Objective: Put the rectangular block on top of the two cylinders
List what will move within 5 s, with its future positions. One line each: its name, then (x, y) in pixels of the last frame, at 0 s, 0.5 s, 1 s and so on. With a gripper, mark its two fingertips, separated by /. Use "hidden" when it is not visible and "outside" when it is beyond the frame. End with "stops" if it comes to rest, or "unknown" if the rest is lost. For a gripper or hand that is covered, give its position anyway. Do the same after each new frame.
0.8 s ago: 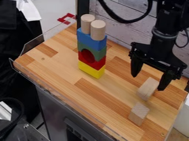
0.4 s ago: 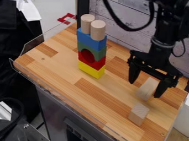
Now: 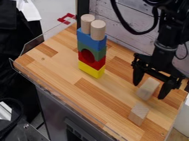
rectangular wooden block: (148, 89) (148, 89) (148, 89) (148, 89) (145, 88) (155, 38) (160, 0) (138, 0) (114, 6) (106, 10) (99, 14)
black robot gripper: (136, 85)/(160, 99) (135, 86)/(159, 99) (135, 87)/(158, 99) (134, 91)/(154, 101) (131, 94)/(147, 101) (141, 47)/(161, 51) (148, 2)/(172, 2) (131, 4)/(149, 0) (117, 20)/(133, 11) (111, 23)/(126, 15) (105, 26)/(119, 18)

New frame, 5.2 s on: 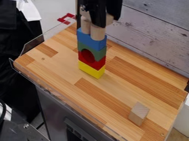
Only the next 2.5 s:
black robot gripper: (102, 27)/(116, 20) (102, 29)/(115, 22) (100, 30)/(115, 22) (105, 27)/(124, 19) (114, 23)/(139, 16) (121, 20)/(150, 14)

